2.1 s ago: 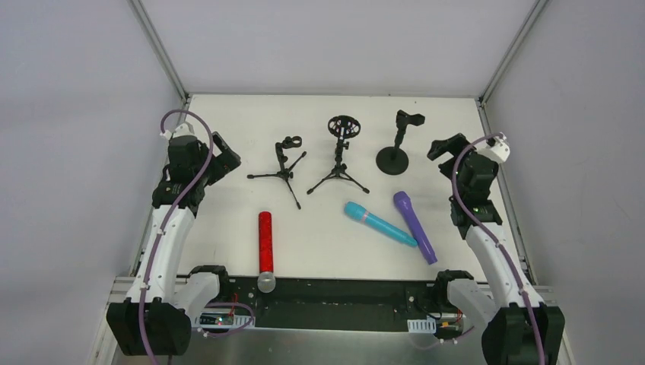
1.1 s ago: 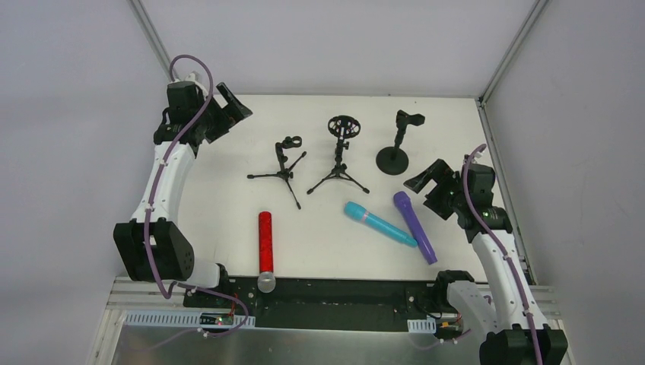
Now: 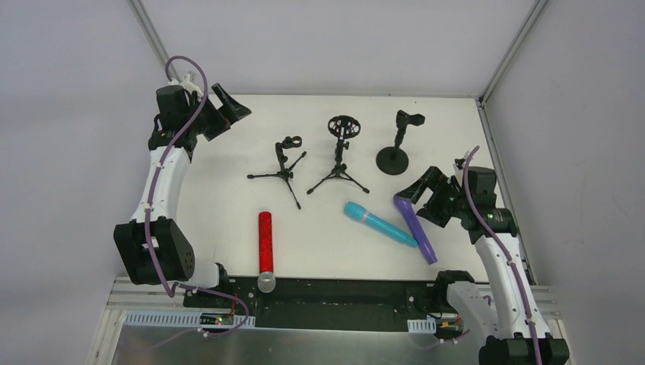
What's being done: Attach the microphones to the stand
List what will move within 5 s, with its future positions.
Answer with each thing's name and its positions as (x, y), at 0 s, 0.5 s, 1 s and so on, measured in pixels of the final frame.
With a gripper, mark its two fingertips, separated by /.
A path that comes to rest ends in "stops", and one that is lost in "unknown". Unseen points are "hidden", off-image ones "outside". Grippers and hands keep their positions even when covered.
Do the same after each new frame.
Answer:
robot's left gripper: (230, 123)/(249, 109) (254, 118)/(272, 113) (276, 129)/(298, 137) (282, 139)/(301, 153) (287, 145)/(297, 153) (286, 146)/(294, 154) (284, 148)/(290, 155) (276, 136)/(294, 158) (263, 125)/(287, 146) (253, 119)/(280, 136) (253, 120)/(280, 137)
robot's right gripper: (398, 195)/(417, 211) (390, 192)/(405, 210) (388, 191)/(403, 209) (387, 195)/(402, 214) (386, 196)/(401, 214) (377, 199)/(394, 216) (360, 194)/(381, 206) (355, 190)/(379, 199) (354, 212)/(382, 214) (361, 223)/(387, 220) (378, 220)/(387, 219)

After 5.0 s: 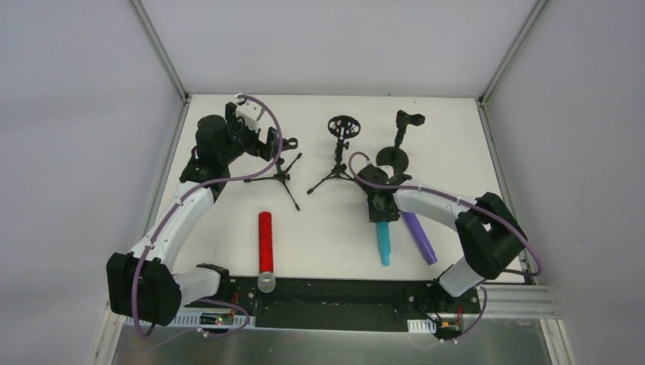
teal microphone: (382, 228) (387, 223) (391, 218) (391, 218) (390, 218) (384, 217) (378, 217) (376, 217) (378, 217) (386, 217) (390, 218)
purple microphone: (415, 227) (426, 225) (435, 223) (431, 224) (419, 227) stops
black tripod stand with ring mount: (340, 154) (340, 154) (340, 154) (340, 154) (340, 154) (340, 154) (340, 154) (340, 154) (341, 157) (345, 167) (344, 179)
robot's right gripper: (378, 220)/(388, 219) (390, 214)/(399, 215) (379, 202)/(405, 204) (373, 192)/(403, 196) (355, 165)/(385, 168) (335, 141)/(366, 145) (334, 144)/(357, 145) (337, 145)/(348, 146) (337, 149)/(348, 149) (342, 158)/(353, 159) (339, 169)/(350, 169)

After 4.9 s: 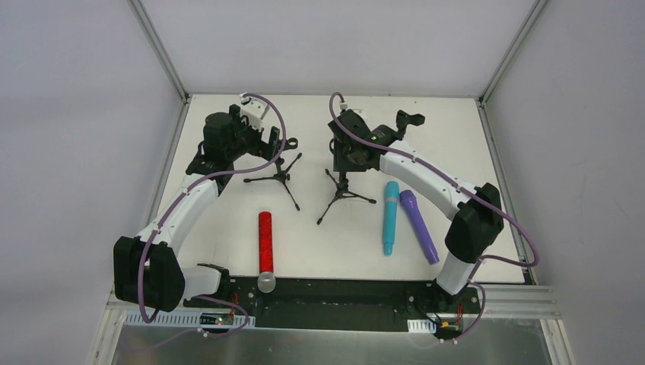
black tripod stand with ring mount: (345, 177) (342, 187) (339, 191) stops
robot's left gripper: (254, 124)/(281, 139) (255, 125)/(281, 140) (256, 125)/(281, 140) (256, 125)/(281, 140) (255, 124)/(281, 140) (236, 119)/(267, 130) (232, 140)/(263, 141) (242, 204)/(267, 192) (243, 228)/(270, 215) (246, 236)/(275, 228) (254, 252)/(280, 249)
robot's right gripper: (339, 168)/(350, 168) (336, 179)/(347, 178) (333, 183)/(344, 182) (323, 187)/(346, 183) (326, 177)/(357, 174) (327, 177)/(358, 174) (339, 193)/(369, 190) (341, 209)/(369, 208) (342, 212)/(370, 210) stops

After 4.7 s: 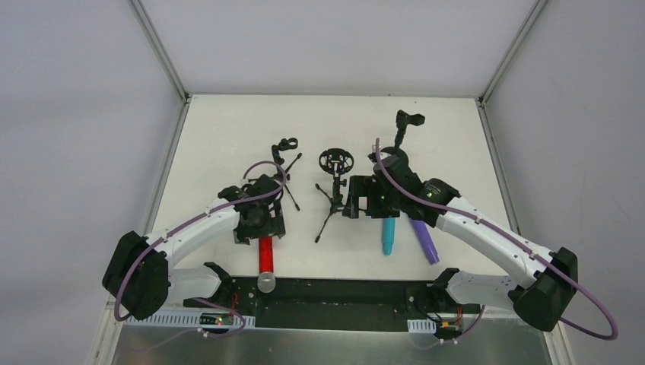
red glitter microphone: (266, 252) (266, 252) (273, 252) (276, 242) (279, 230) (291, 204) (304, 195) (307, 210) (304, 211) (297, 199) (305, 205)
robot's left gripper: (250, 241)/(279, 236) (256, 258)/(282, 255) (265, 261)/(282, 258) (270, 262)/(280, 261) (276, 239)/(287, 238) (291, 213)/(301, 216) (298, 194)/(306, 204) (306, 202)/(305, 214) (305, 190)/(301, 196) (302, 183)/(295, 186) (312, 190)/(304, 192)
robot's right gripper: (344, 213)/(372, 212) (346, 214)/(374, 213) (348, 214)/(375, 214) (348, 214)/(376, 214) (351, 213)/(379, 213) (351, 213)/(379, 212) (353, 211)/(381, 211) (353, 212)/(381, 212) (351, 209)/(378, 208) (342, 215)/(359, 205) (324, 215)/(333, 203)

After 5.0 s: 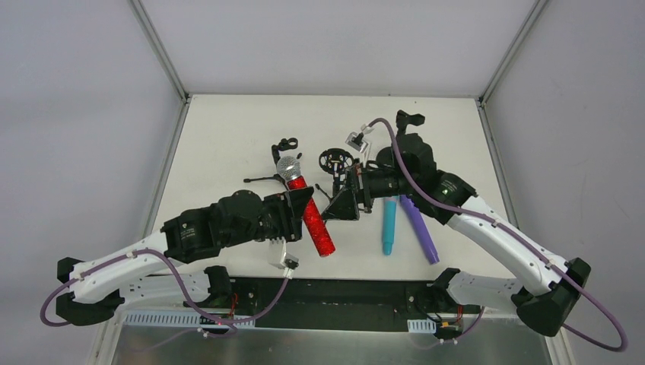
red glitter microphone: (305, 206) (307, 206) (307, 207) (307, 207) (307, 207) (322, 199) (340, 190) (346, 188) (348, 189) (345, 185) (340, 180)
robot's left gripper: (313, 190)/(305, 192) (315, 192)/(307, 194) (314, 191)/(306, 193) (313, 191)/(306, 193) (319, 187)/(297, 194) (308, 180)/(287, 193) (283, 170)/(285, 201) (255, 172)/(284, 191) (252, 171)/(281, 170) (241, 141)/(265, 127) (237, 140)/(259, 123)
robot's right gripper: (321, 216)/(330, 204) (308, 219)/(315, 210) (300, 220)/(305, 212) (299, 219)/(301, 215) (299, 220)/(302, 216) (312, 210)/(319, 207) (329, 198)/(336, 196) (336, 197)/(344, 194) (337, 197)/(345, 195) (338, 195)/(346, 193) (329, 188)/(338, 186)

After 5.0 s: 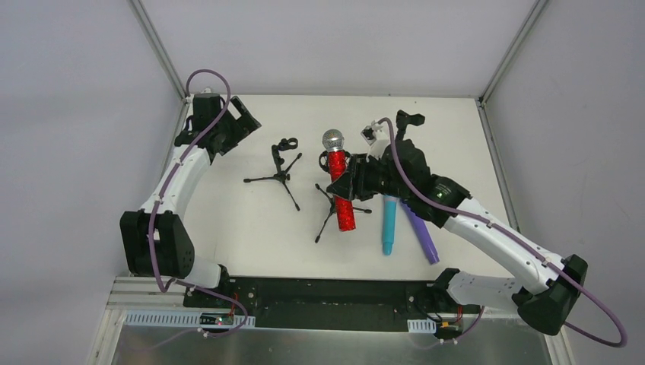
red glitter microphone: (340, 179) (331, 162) (330, 137) (342, 111) (342, 113) (342, 117) (341, 122) (341, 125) (342, 126) (341, 129) (340, 134)
robot's left gripper: (237, 141)/(259, 123) (232, 156)/(250, 135) stops
robot's right gripper: (329, 188)/(337, 186) (320, 173)/(328, 168) (316, 144)/(324, 137) (330, 115)/(342, 108) (336, 113)/(346, 108) (329, 123)/(339, 117) (328, 127)/(337, 121) (329, 129)/(338, 123) (329, 130)/(338, 124) (328, 132)/(337, 125) (326, 140)/(335, 132)

